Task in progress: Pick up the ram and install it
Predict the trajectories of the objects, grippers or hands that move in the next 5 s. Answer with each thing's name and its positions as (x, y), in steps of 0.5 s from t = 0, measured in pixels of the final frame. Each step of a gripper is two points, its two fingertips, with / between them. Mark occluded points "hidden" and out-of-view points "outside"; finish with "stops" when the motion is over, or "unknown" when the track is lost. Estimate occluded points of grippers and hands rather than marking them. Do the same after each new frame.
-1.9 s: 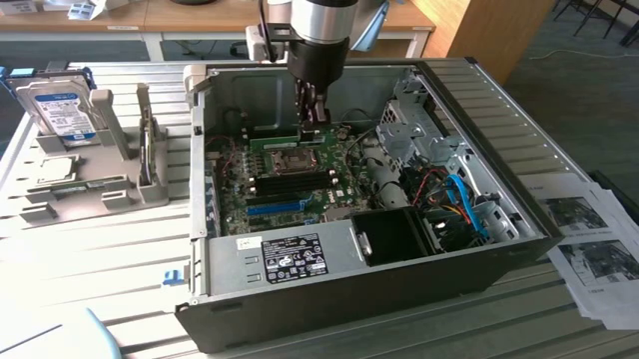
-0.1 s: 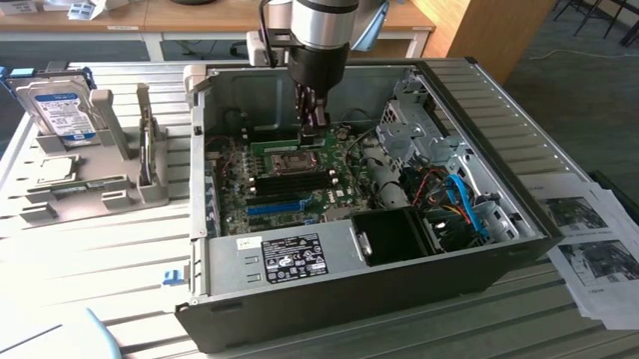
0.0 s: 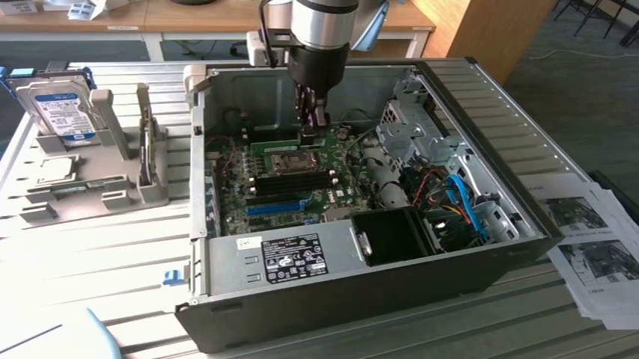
green RAM stick: (288, 147) (289, 149) (290, 152) (291, 154) (291, 155) (291, 156) (291, 157) (292, 160) (292, 163) stops
robot gripper: (308, 146)/(308, 143) (308, 148)/(308, 145) (309, 150)/(309, 147) (310, 153)/(310, 150) (310, 154)/(310, 151) (310, 154)/(310, 151) (310, 155)/(310, 152) (310, 158)/(310, 155) (310, 161)/(310, 158) stops

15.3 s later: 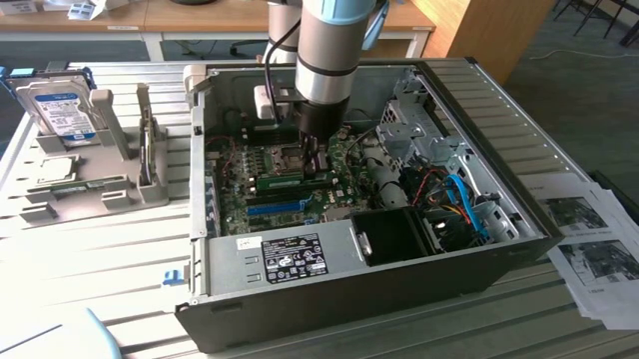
robot gripper: (310, 179)/(310, 177) (310, 181)/(310, 177) (310, 181)/(310, 177) (310, 181)/(310, 177) (310, 182)/(310, 177) (310, 182)/(309, 176) (310, 182)/(309, 175) (310, 179)/(309, 173) (311, 176)/(310, 170) (312, 174)/(311, 167) (313, 171)/(312, 164)

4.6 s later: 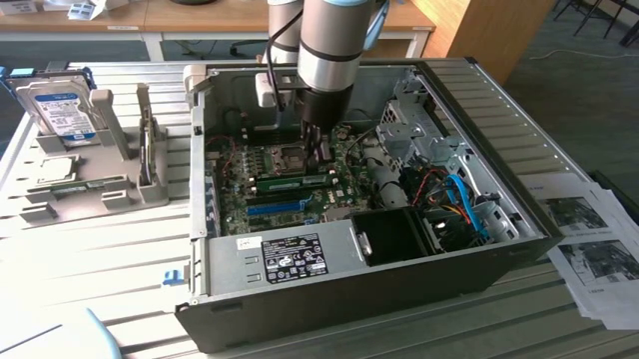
robot gripper: (313, 174)/(312, 167) (313, 170)/(312, 163) (314, 167)/(313, 160) (315, 164)/(314, 157) (315, 161)/(314, 154) (316, 158)/(315, 151) (316, 155)/(315, 148) (316, 152)/(316, 145) (317, 150)/(316, 143) (317, 148)/(316, 141) (318, 145)/(317, 138)

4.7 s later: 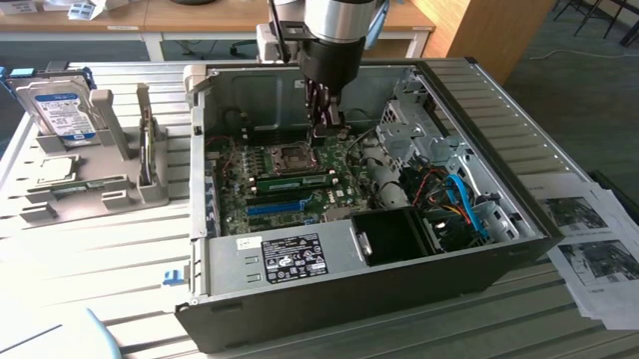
robot gripper: (318, 147)/(316, 140) (318, 143)/(317, 136) (319, 140)/(318, 133) (319, 137)/(318, 130) (320, 135)/(319, 128) (320, 134)/(319, 127) stops

